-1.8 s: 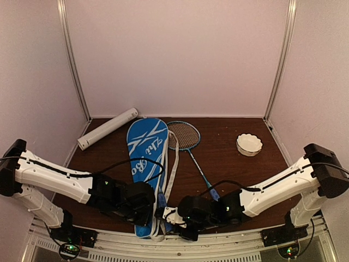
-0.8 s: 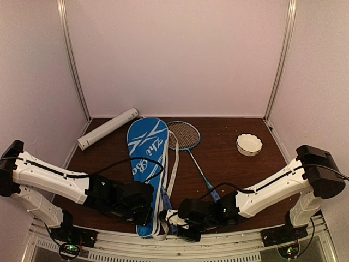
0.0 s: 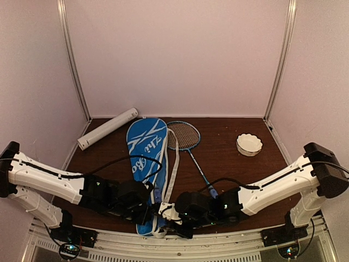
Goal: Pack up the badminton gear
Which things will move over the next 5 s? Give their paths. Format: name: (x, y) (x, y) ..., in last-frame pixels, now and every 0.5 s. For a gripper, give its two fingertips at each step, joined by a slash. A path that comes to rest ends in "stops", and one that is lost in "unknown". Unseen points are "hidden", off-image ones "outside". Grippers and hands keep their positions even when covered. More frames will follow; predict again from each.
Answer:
robot's left gripper: (151, 218)/(151, 218) (149, 215)/(149, 215) (151, 215)/(151, 215) (148, 216)/(148, 216) (148, 216)/(148, 216) (148, 215)/(148, 215) (150, 215)/(150, 215) (147, 214)/(147, 214) (149, 213)/(149, 213) (129, 212)/(137, 211) (134, 214)/(141, 213)
robot's right gripper: (165, 228)/(167, 222) (162, 230)/(164, 226) (160, 230)/(161, 229) (154, 235)/(157, 226) (161, 226)/(163, 223) (157, 220)/(157, 220) (152, 220)/(152, 220) (156, 219)/(156, 219) (153, 220)/(153, 220) stops

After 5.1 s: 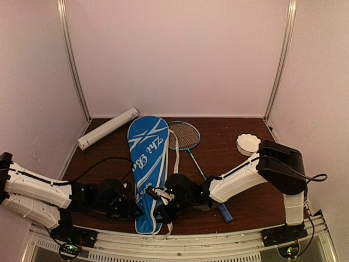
blue badminton racket: (197, 165) (197, 165) (197, 165) (197, 165) (197, 165) (197, 165) (197, 165) (197, 165) (205, 164) (212, 157) (219, 153)
robot's left gripper: (136, 215)/(142, 214) (134, 214)/(142, 213) (133, 213)/(140, 211) (134, 214)/(143, 211) (126, 208)/(136, 204) (131, 184)/(143, 184) (134, 179)/(145, 181) (140, 177)/(151, 179) (147, 173)/(156, 175) (149, 181)/(160, 187) (148, 185)/(158, 191)
robot's right gripper: (152, 221)/(152, 221) (149, 221)/(149, 221) (144, 212)/(144, 212) (144, 215)/(144, 215) (154, 202)/(159, 202) (192, 169)/(199, 169) (199, 169)/(204, 169) (198, 171)/(200, 171) (207, 168)/(207, 168) (216, 160)/(217, 160) (221, 158)/(222, 158)

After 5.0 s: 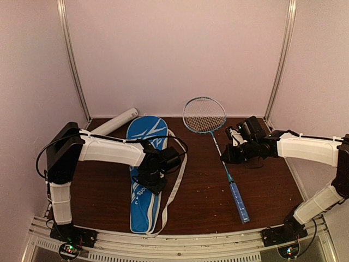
blue racket bag: (147, 166) (146, 166) (147, 165) (150, 164) (152, 164) (154, 166) (162, 163) (167, 162) (167, 166) (166, 171) (168, 169)
blue badminton racket: (219, 152) (225, 164) (219, 185) (203, 187) (186, 188) (179, 186) (180, 181) (184, 180) (186, 186) (189, 193) (188, 192)
robot's left gripper: (148, 185)/(157, 191) (152, 185)/(152, 185) (150, 172)/(150, 172) (151, 168)/(151, 168) (156, 169)/(156, 169) (161, 173)/(161, 173) (172, 169)/(172, 169) (181, 172)/(181, 172) (180, 180)/(180, 181) (157, 165)/(164, 173) (144, 163)/(151, 164)
robot's right gripper: (222, 158)/(222, 159) (227, 172)/(227, 172) (223, 195)/(223, 195) (209, 206)/(210, 206) (186, 195)/(186, 195) (176, 194)/(177, 194) (173, 191)/(174, 191) (189, 188)/(189, 188) (193, 198)/(194, 198) (190, 198)/(191, 198) (187, 197)/(188, 197)

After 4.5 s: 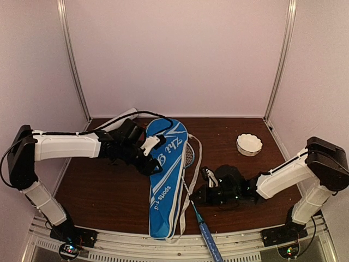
blue racket bag: (166, 171) (169, 169) (171, 166) (172, 165) (170, 166) (170, 166) (172, 166) (173, 166) (175, 165) (176, 165) (178, 165)
blue badminton racket: (189, 193) (188, 192) (187, 191) (187, 183) (186, 185) (186, 187) (188, 189) (189, 183) (188, 171) (186, 168) (189, 170)
robot's left gripper: (154, 163)/(161, 171) (146, 163)/(152, 163) (156, 159)/(158, 160) (151, 162)/(158, 164) (155, 185)/(168, 189) (161, 187)/(171, 190) (162, 187)/(167, 190) (162, 187)/(166, 190) stops
robot's right gripper: (190, 198)/(190, 198) (187, 197)/(188, 197) (185, 193)/(185, 193) (184, 186)/(185, 186) (182, 188)/(183, 188) (183, 189)/(183, 189) (188, 193)/(188, 193) (188, 186)/(188, 187) (186, 170)/(187, 170) (183, 164)/(185, 165) (185, 170)/(192, 173)

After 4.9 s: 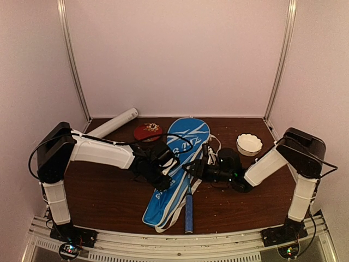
robot's left gripper: (163, 185)/(168, 188) (159, 184)/(168, 190) (153, 179)/(163, 186) (160, 197)/(169, 205) (159, 209)/(168, 217) (162, 213)/(164, 215) (164, 213)/(164, 213) (161, 210)/(161, 210) (162, 203)/(167, 207) (167, 193)/(176, 201) (167, 195)/(175, 205)
robot's right gripper: (183, 167)/(190, 171) (196, 198)/(204, 193) (198, 232)/(206, 219) (187, 235)/(195, 222) (186, 232)/(194, 222) (186, 228)/(192, 220) (182, 223)/(186, 218) (179, 222)/(185, 215) (197, 219)/(204, 213) (194, 212)/(198, 211) (190, 213)/(194, 214)

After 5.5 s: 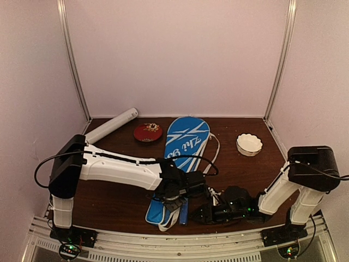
robot's right gripper: (188, 217)/(192, 218) (185, 215)/(187, 216) (191, 215)/(195, 216) (193, 217)/(198, 210) (188, 231)/(193, 221) (178, 228)/(183, 219) (179, 228)/(184, 217) (180, 225)/(184, 218) (173, 220)/(177, 214) (171, 223)/(173, 220) (163, 220)/(163, 220)

